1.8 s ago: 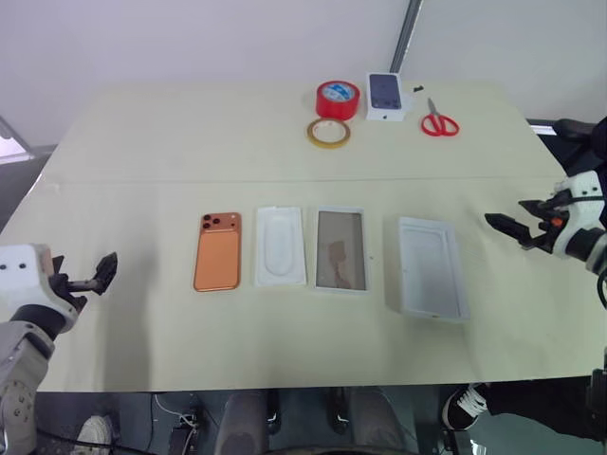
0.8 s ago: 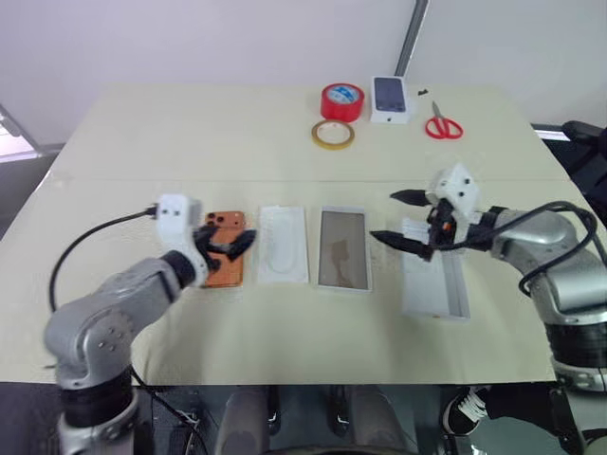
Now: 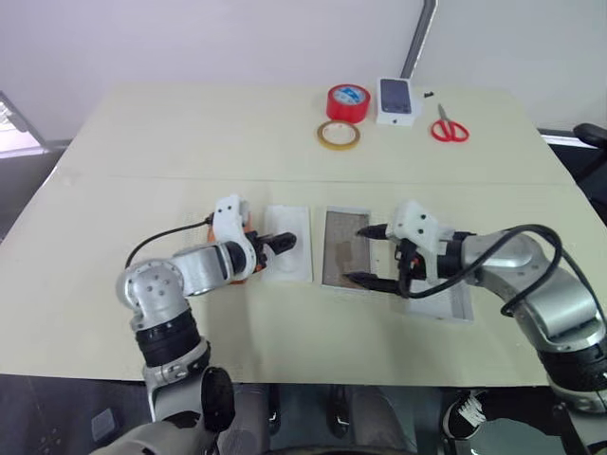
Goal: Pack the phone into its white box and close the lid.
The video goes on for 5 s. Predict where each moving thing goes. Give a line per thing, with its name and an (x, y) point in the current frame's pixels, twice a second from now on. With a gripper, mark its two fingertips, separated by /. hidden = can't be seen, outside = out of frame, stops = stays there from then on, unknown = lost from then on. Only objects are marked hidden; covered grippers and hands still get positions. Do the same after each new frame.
white insert tray: (287, 244) (291, 240) (265, 217) (261, 207) (289, 225) (300, 240) (296, 242) stops
white box base with brown interior: (347, 249) (347, 249) (334, 249) (313, 247) (303, 246) (303, 246) (300, 246) (296, 246) stops
white box lid with orange phone picture: (437, 269) (437, 269) (435, 269) (436, 269) (436, 269) (436, 269) (434, 269) (429, 267) (427, 265) stops
left gripper: (296, 238)/(272, 242) (280, 246)/(282, 249) (251, 223)/(253, 228) (245, 212)/(248, 219) (272, 228)/(278, 238) (291, 238)/(288, 251) (276, 226)/(258, 237) (245, 248)/(220, 239) (238, 281)/(214, 257) (240, 280)/(215, 257) (236, 273)/(210, 252)
right gripper: (342, 275)/(356, 233) (336, 299)/(345, 257) (317, 292)/(327, 255) (300, 286)/(309, 246) (323, 266)/(335, 227) (342, 253)/(356, 216) (331, 230)/(338, 213) (299, 213)/(301, 210) (285, 219)/(287, 216) (285, 223)/(287, 220) (284, 249)/(286, 246)

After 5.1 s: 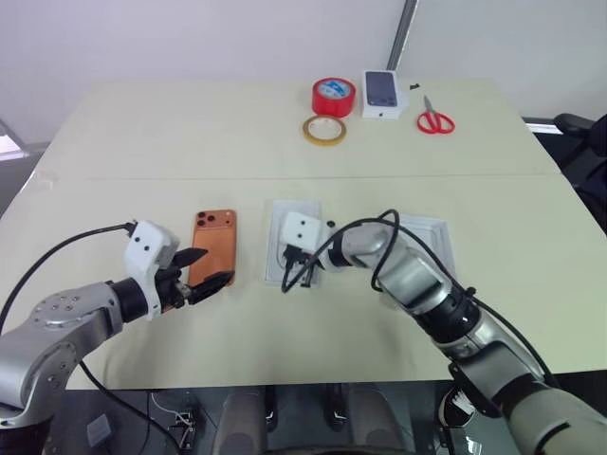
orange phone: (214, 249) (214, 249) (214, 249) (217, 248) (219, 246) (221, 244) (219, 243) (220, 240) (236, 220) (284, 236) (296, 246)
left gripper: (235, 272)/(209, 251) (235, 275)/(210, 253) (189, 246)/(156, 254) (203, 244)/(176, 253) (217, 241)/(195, 253) (230, 241)/(211, 253) (225, 246)/(216, 253) (219, 246)/(215, 252) (235, 226)/(230, 232) (283, 241)/(278, 246) (305, 244)/(288, 253)
right gripper: (284, 255)/(285, 252) (282, 274)/(284, 271) (251, 228)/(253, 226) (245, 240)/(246, 237) (238, 252)/(240, 249) (233, 262)/(234, 258) (233, 262)/(234, 259) (237, 252)/(238, 249) (281, 230)/(282, 228) (336, 228)/(338, 225) (345, 229)/(347, 226)

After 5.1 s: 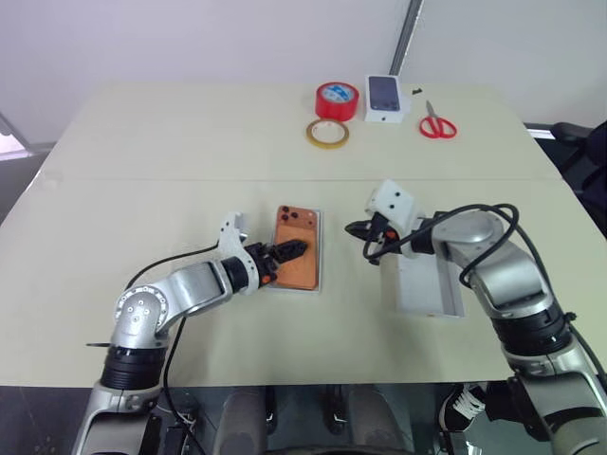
orange phone: (296, 247) (296, 250) (296, 250) (294, 249) (293, 249) (292, 248) (292, 248) (292, 247) (292, 246) (292, 246) (337, 262)
white insert tray: (295, 249) (295, 249) (295, 249) (294, 248) (293, 248) (292, 248) (292, 248) (292, 247) (292, 246) (292, 246) (337, 262)
white box base with brown interior: (295, 250) (295, 250) (295, 250) (294, 249) (292, 249) (292, 249) (292, 249) (292, 249) (292, 249) (292, 249) (337, 263)
white box lid with orange phone picture: (430, 267) (430, 267) (429, 267) (428, 264) (428, 264) (428, 264) (428, 264) (428, 264) (428, 264) (428, 264) (442, 273)
left gripper: (307, 244)/(287, 254) (289, 240)/(261, 247) (237, 236)/(227, 239) (233, 270)/(231, 272) (226, 271)/(224, 273) (229, 280)/(227, 282) (226, 275)/(224, 277) (223, 270)/(221, 272) (228, 252)/(226, 255) (268, 244)/(267, 246) (309, 258)/(307, 261)
right gripper: (344, 229)/(346, 227) (348, 227)/(350, 224) (340, 232)/(342, 230) (308, 271)/(309, 268) (299, 282)/(301, 279) (304, 291)/(306, 288) (298, 276)/(300, 273) (292, 261)/(294, 258) (329, 229)/(331, 227) (322, 240)/(322, 237) (363, 254)/(364, 251)

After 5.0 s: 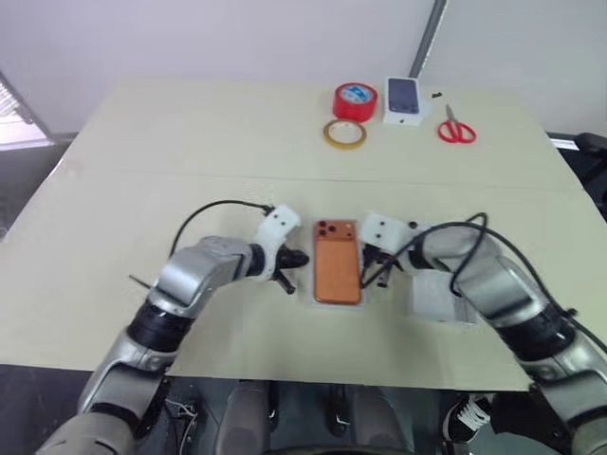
orange phone: (337, 262) (396, 281) (394, 282) (395, 282) (396, 282) (390, 281) stops
white insert tray: (337, 262) (396, 281) (394, 282) (395, 282) (396, 282) (390, 281) stops
white box base with brown interior: (337, 263) (397, 282) (395, 282) (396, 282) (397, 282) (391, 282) stops
white box lid with orange phone picture: (442, 273) (469, 280) (467, 278) (470, 278) (478, 273) (385, 200) (341, 276) (365, 273) (371, 264) (373, 268) (378, 269)
left gripper: (309, 258)/(307, 261) (366, 278)/(364, 281) (356, 270)/(354, 273) (330, 275)/(328, 278) (318, 280)/(316, 282) (279, 248)/(277, 251) (296, 259)/(294, 262) (349, 262)/(347, 264) (358, 255)/(356, 258) (349, 268)/(347, 271) (348, 281)/(346, 283)
right gripper: (363, 254)/(364, 251) (415, 270)/(417, 267) (426, 262)/(428, 259) (428, 269)/(444, 264) (439, 278)/(443, 273) (371, 200)/(376, 202) (321, 267)/(326, 269) (372, 229)/(382, 233) (417, 239)/(420, 246) (409, 252)/(411, 253) (405, 263)/(407, 259)

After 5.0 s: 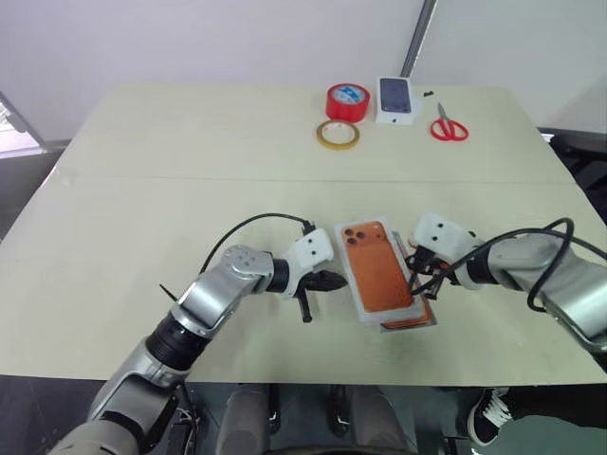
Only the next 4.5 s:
white box lid with orange phone picture: (378, 269) (393, 276) (399, 281) (399, 279) (399, 277) (397, 277) (398, 277) (399, 278) (396, 280) (395, 280)
left gripper: (348, 281)/(346, 283) (362, 289)/(360, 292) (367, 291)/(365, 294) (367, 287)/(365, 290) (367, 284)/(365, 287) (367, 282)/(365, 284) (368, 275)/(366, 277) (365, 240)/(363, 243) (367, 246)/(365, 248) (272, 209)/(270, 211)
right gripper: (405, 263)/(407, 259) (418, 268)/(420, 264) (426, 275)/(428, 271) (426, 274)/(428, 270) (426, 273)/(428, 269) (425, 272)/(427, 269) (424, 273)/(426, 269) (421, 266)/(423, 264) (407, 300)/(409, 297) (427, 224)/(429, 221)

